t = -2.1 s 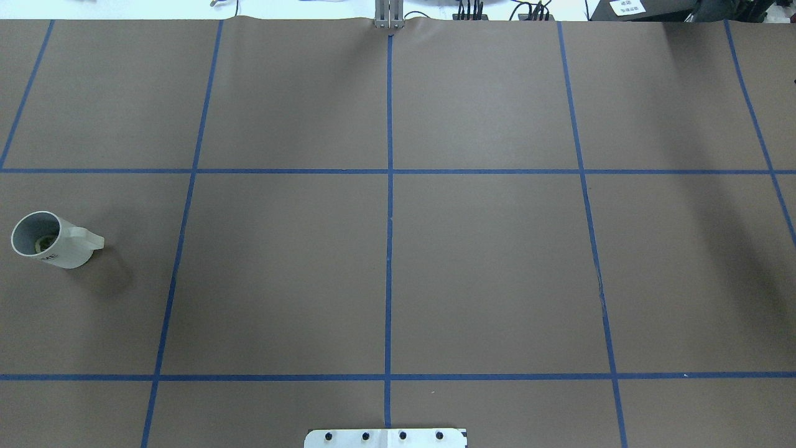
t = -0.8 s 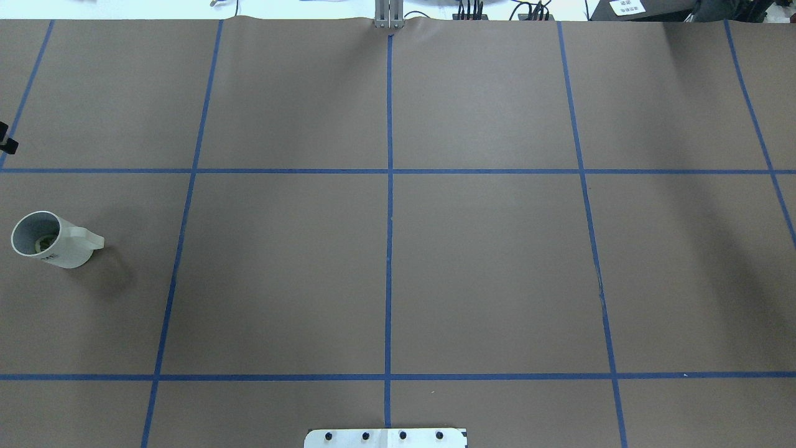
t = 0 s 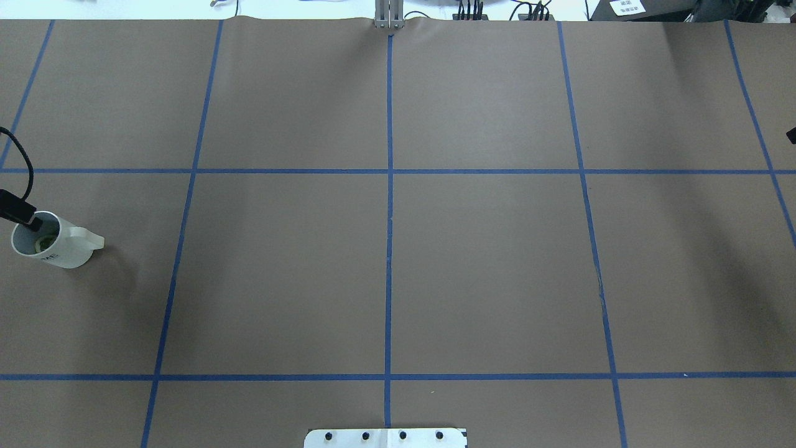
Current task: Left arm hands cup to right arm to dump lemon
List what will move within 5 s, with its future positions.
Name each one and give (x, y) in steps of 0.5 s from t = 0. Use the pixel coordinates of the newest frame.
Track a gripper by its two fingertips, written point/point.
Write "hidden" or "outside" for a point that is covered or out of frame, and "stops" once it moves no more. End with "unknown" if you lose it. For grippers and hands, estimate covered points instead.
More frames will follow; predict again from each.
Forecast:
white mug: (56, 240) (56, 240) (66, 235) (128, 195) (243, 136) (337, 113) (367, 111) (399, 125) (428, 148) (444, 161) (449, 164)
yellow-green lemon piece: (45, 244) (45, 244) (55, 238) (115, 198) (188, 151) hidden hidden hidden (442, 157) hidden hidden
robot's left gripper: outside/(40, 228) (1, 236)/(42, 244) (26, 242)/(35, 244) (93, 193)/(95, 193) (212, 142)/(214, 141) (320, 119)/(322, 118) (345, 119)/(347, 118) (387, 136)/(389, 134) (417, 160)/(418, 159) (431, 178)/(432, 176) (436, 181)/(437, 179)
robot's right gripper: (795, 138)/outside (789, 143)/outside (787, 144)/outside (760, 140)/outside (648, 124)/(689, 117) (533, 121)/(578, 116) (467, 158)/(513, 150) (424, 188)/(471, 178) (415, 187)/(464, 177) (417, 179)/(467, 171) (418, 180)/(468, 172)

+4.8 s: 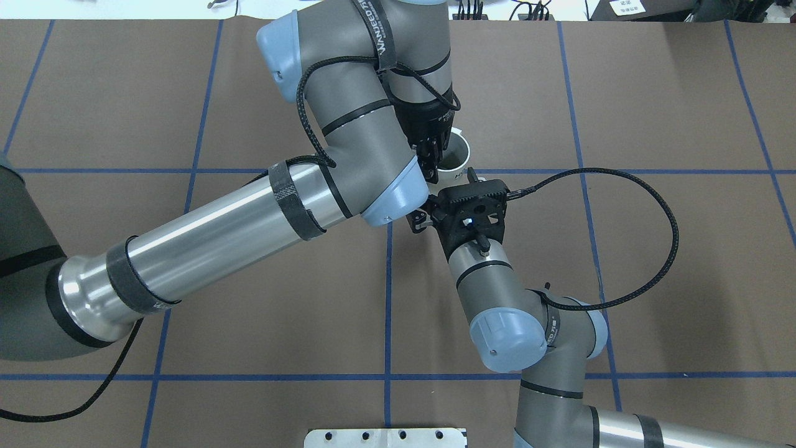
white mug: (448, 163) (450, 166) (452, 169) (451, 172) (452, 172) (494, 160) (569, 145) (684, 153) (745, 169) hidden hidden
robot's left gripper: (433, 179)/(434, 177) (439, 184)/(440, 182) (442, 188)/(443, 186) (440, 188)/(448, 174) (422, 155)/(449, 109) (404, 118)/(433, 69) (378, 99)/(413, 52) (336, 84)/(377, 43) (325, 73)/(367, 34) stops
robot's right gripper: (418, 179)/(468, 171) (418, 180)/(468, 172) (420, 181)/(468, 173) (423, 184)/(467, 177) (424, 187)/(468, 179) (448, 178)/(493, 169) (533, 157)/(577, 148) (654, 151)/(693, 145) (774, 177)/outside outside outside

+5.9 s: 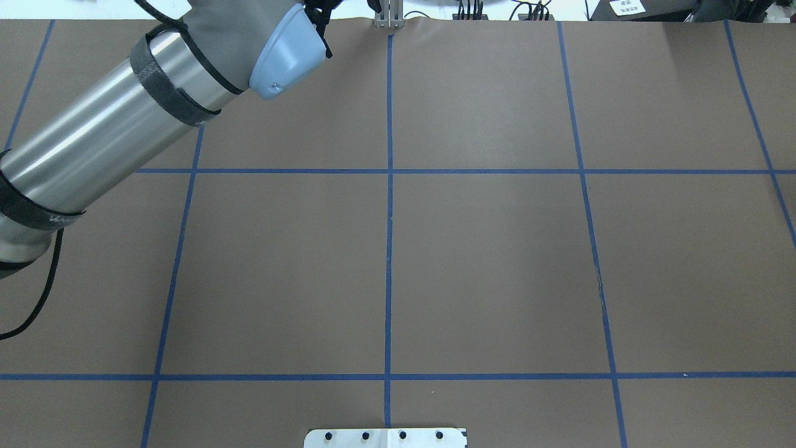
white mug: hidden hidden hidden hidden hidden (785, 142) (704, 119) (577, 107) (459, 114) (425, 134) (392, 155)
robot's left gripper: (329, 53)/(374, 12) (325, 32)/outside (321, 29)/outside (322, 30)/outside (324, 35)/outside (326, 37)/(378, 1) (320, 37)/(373, 5) (301, 24)/outside (279, 26)/(338, 9) (279, 47)/(342, 40) (303, 104)/(362, 93)
robot's right gripper: outside outside outside outside outside outside (732, 100)/(704, 136) (558, 77)/(569, 104) (425, 121)/(464, 126) (370, 168)/(415, 157) (364, 176)/(410, 161)

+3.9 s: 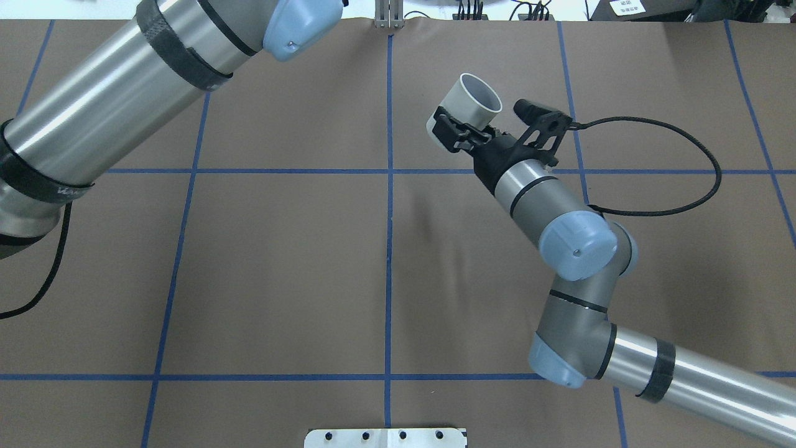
white mug: (464, 111) (431, 131) (397, 152) (391, 173) (388, 195) (383, 198) (380, 196) (382, 191) (383, 187) stops
robot's left gripper: (283, 24)/(341, 5) (274, 42)/(337, 35) (302, 92)/(361, 82) (316, 162)/(377, 153) (324, 172)/(382, 163) (331, 173)/(381, 165) (337, 174)/(379, 168) (338, 175)/(382, 169) (343, 184)/(384, 178) (353, 185)/(378, 182) (357, 184)/(372, 182)
robot's right gripper: (440, 112)/(476, 121) (374, 163)/(419, 154) (363, 176)/(408, 162) (367, 185)/(414, 172) (363, 208)/(411, 194) (358, 211)/(405, 196) (356, 209)/(404, 194) (358, 203)/(406, 188) (358, 197)/(406, 182) stops

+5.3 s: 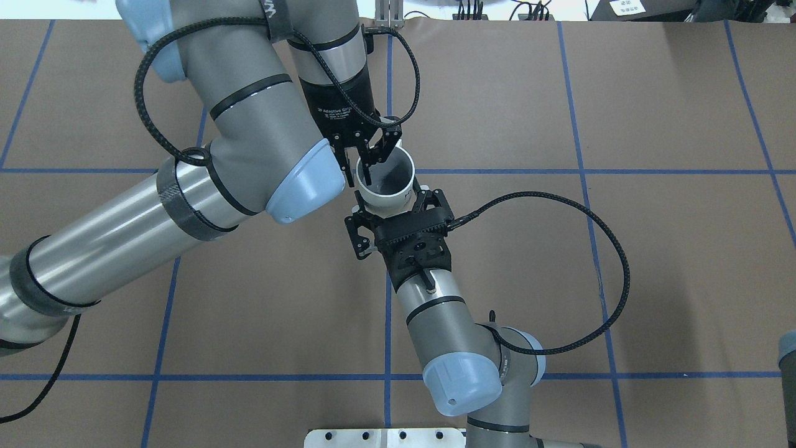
white mug: (386, 182) (386, 181) (389, 177) (341, 162) (293, 146) (207, 164) (110, 190) (81, 206) (73, 215) stops
robot's left gripper: (355, 182)/(370, 180) (356, 181)/(368, 179) (362, 176)/(366, 175) (357, 157)/(361, 157) (277, 137)/(280, 136) (151, 153)/(153, 153) (72, 186)/(74, 186) (53, 207)/(55, 207) (22, 210)/(41, 213) outside/(5, 183) outside
robot's right gripper: (361, 194)/(409, 178) (361, 194)/(409, 179) (364, 210)/(416, 193) (376, 238)/(424, 220) (403, 197)/(448, 179) (487, 138)/(529, 122) (567, 92)/(610, 82) (619, 88)/(661, 83) (627, 95)/(670, 92) (687, 100)/(735, 98) (792, 127)/outside

